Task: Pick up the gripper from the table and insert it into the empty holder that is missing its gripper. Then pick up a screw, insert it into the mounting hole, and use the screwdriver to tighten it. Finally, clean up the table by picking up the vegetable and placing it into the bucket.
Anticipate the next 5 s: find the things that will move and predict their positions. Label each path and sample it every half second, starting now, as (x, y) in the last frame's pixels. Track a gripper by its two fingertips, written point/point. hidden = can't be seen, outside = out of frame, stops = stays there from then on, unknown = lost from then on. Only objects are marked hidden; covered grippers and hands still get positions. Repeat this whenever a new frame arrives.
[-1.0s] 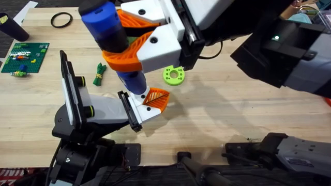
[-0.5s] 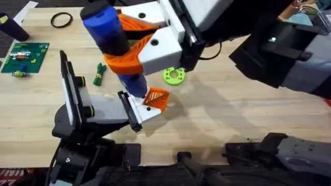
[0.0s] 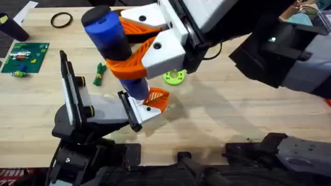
blue and black electric screwdriver: (116, 51) (116, 52) (117, 52) (118, 52) (119, 53) (121, 54) (122, 54) (122, 54) (122, 55) (122, 55) (136, 45)
right gripper: (108, 65)/(106, 31) (108, 66)/(105, 33) (108, 66)/(105, 33) (109, 66)/(106, 33) (111, 67)/(108, 34) (113, 68)/(109, 35) (114, 69)/(110, 35) (114, 69)/(110, 35) (113, 69)/(110, 36) (113, 69)/(110, 37) (127, 54)/(124, 26)

